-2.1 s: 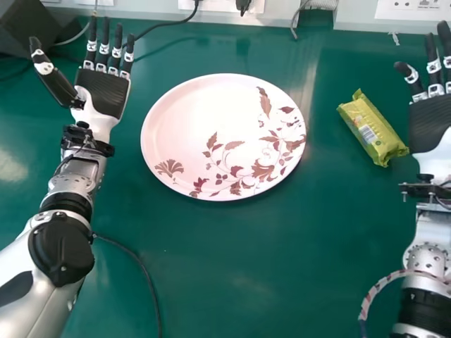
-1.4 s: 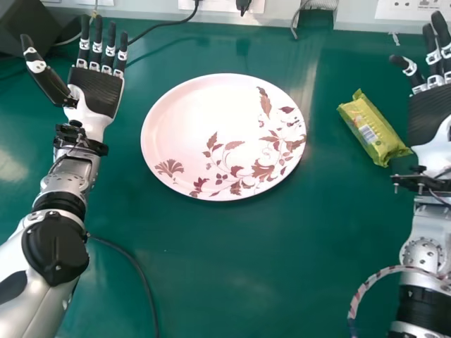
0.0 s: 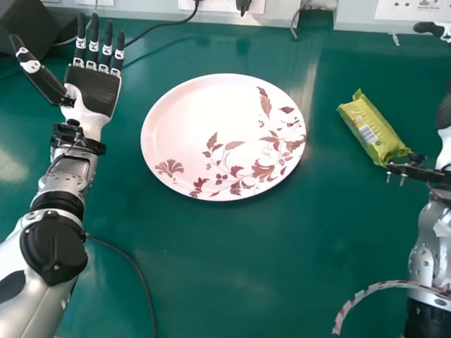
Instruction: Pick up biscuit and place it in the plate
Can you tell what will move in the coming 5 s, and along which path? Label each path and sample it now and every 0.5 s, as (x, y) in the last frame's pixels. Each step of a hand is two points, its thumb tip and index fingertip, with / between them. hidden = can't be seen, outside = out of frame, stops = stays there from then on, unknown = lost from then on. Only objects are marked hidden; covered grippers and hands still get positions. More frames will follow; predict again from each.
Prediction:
right robot hand: (450, 0)/(450, 0) (439, 0)/(450, 0) (427, 0)/(450, 0) (410, 0)/(450, 0) (379, 12)/(436, 0) (359, 28)/(418, 0) (343, 41)/(398, 4) (335, 51)/(384, 17) (332, 61)/(375, 34) (328, 74)/(367, 52) (328, 87)/(365, 68)

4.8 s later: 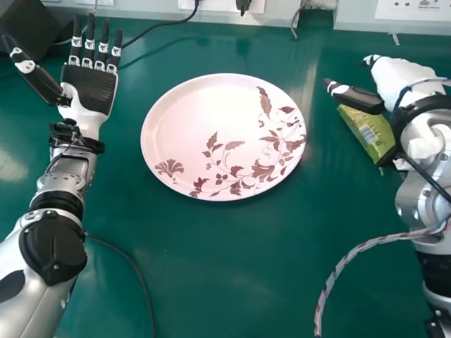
left robot hand: (6, 37)/(78, 15) (6, 37)/(78, 15) (6, 37)/(78, 15) (6, 37)/(78, 15) (5, 37)/(76, 15) (4, 38)/(74, 15) (2, 40)/(73, 14) (1, 40)/(70, 11) (1, 39)/(67, 7) (0, 38)/(63, 2) (0, 39)/(60, 0)
right robot hand: (326, 82)/(364, 63) (330, 93)/(367, 75) (336, 105)/(373, 86) (335, 103)/(381, 82) (332, 111)/(378, 92) (330, 119)/(376, 101) (332, 125)/(376, 106) (334, 126)/(376, 108) (336, 124)/(375, 107) stops

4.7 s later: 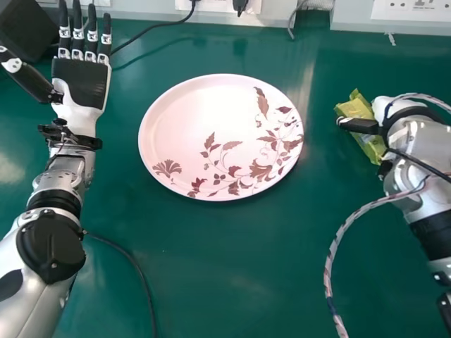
yellow-green biscuit packet: (372, 129) (372, 129) (372, 129) (371, 128) (369, 128) (369, 127) (367, 127) (365, 127) (363, 125) (358, 121) (360, 109)
left robot hand: (0, 38)/(62, 0) (0, 39)/(59, 0) (0, 41)/(56, 0) (0, 45)/(48, 0) (0, 51)/(46, 5) (0, 54)/(48, 11) (7, 50)/(62, 10) (17, 45)/(81, 7) (20, 44)/(84, 8) stops
right robot hand: (338, 122)/(374, 107) (337, 124)/(373, 108) (336, 125)/(371, 109) (339, 124)/(372, 109) (341, 123)/(372, 109) (342, 123)/(371, 109) (341, 123)/(370, 108) (338, 122)/(368, 107) (335, 121)/(365, 105) (330, 116)/(360, 98) (330, 103)/(362, 84)

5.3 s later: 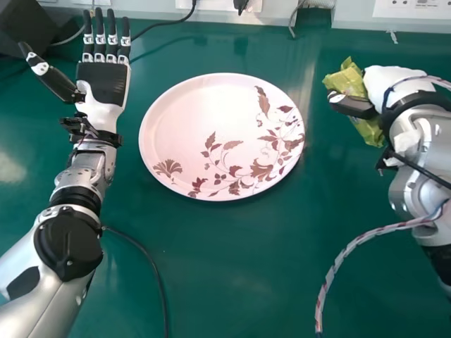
yellow-green biscuit packet: (360, 102) (354, 87) (342, 82) (332, 80) (321, 78) (313, 76) (301, 78) (287, 83) (270, 96) (259, 102) (250, 108)
left robot hand: (23, 44)/(87, 11) (23, 44)/(87, 11) (28, 40)/(94, 11) (23, 35)/(92, 9) (20, 35)/(89, 10) (22, 37)/(89, 13) (23, 37)/(90, 16) (24, 37)/(90, 18) (25, 35)/(91, 17) stops
right robot hand: (330, 96)/(363, 75) (325, 82)/(358, 56) (312, 73)/(347, 49) (302, 70)/(335, 46) (291, 70)/(323, 44) (283, 68)/(314, 42) (271, 70)/(301, 44) (258, 76)/(286, 51) (243, 91)/(267, 67) (233, 98)/(256, 74) (224, 104)/(247, 80)

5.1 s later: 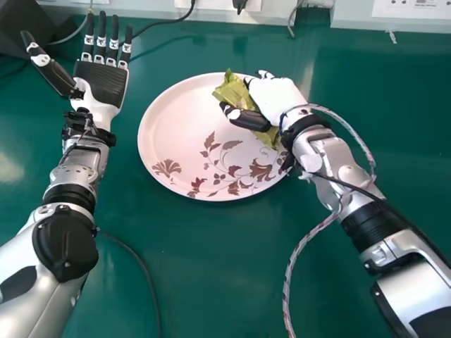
yellow-green biscuit packet: (249, 109) (245, 111) (243, 111) (242, 111) (242, 111) (242, 111) (243, 114) (241, 118) (241, 119) (244, 117) (245, 116)
left robot hand: (25, 33)/(90, 14) (26, 32)/(91, 14) (28, 32)/(92, 14) (26, 34)/(91, 12) (24, 36)/(89, 10) (21, 37)/(86, 9) (23, 33)/(89, 7) (25, 29)/(92, 3) (23, 25)/(92, 1) stops
right robot hand: (223, 105)/(245, 82) (219, 108)/(240, 86) (217, 108)/(237, 87) (216, 108)/(237, 88) (216, 109)/(237, 88) (216, 109)/(237, 89) (216, 110)/(237, 91) (213, 113)/(234, 95) (213, 115)/(234, 95) (217, 112)/(238, 89) (222, 103)/(244, 78)

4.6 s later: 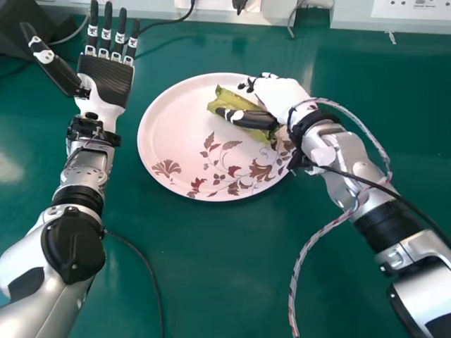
right robot hand: (218, 111)/(240, 87) (223, 101)/(245, 76) (228, 92)/(249, 65) (233, 83)/(254, 54) (249, 54)/(264, 29) (273, 32)/(282, 8) (301, 15)/(302, 0) (350, 3)/(337, 0) (417, 0)/(382, 0) (447, 3)/(411, 0) (450, 7)/(427, 0)

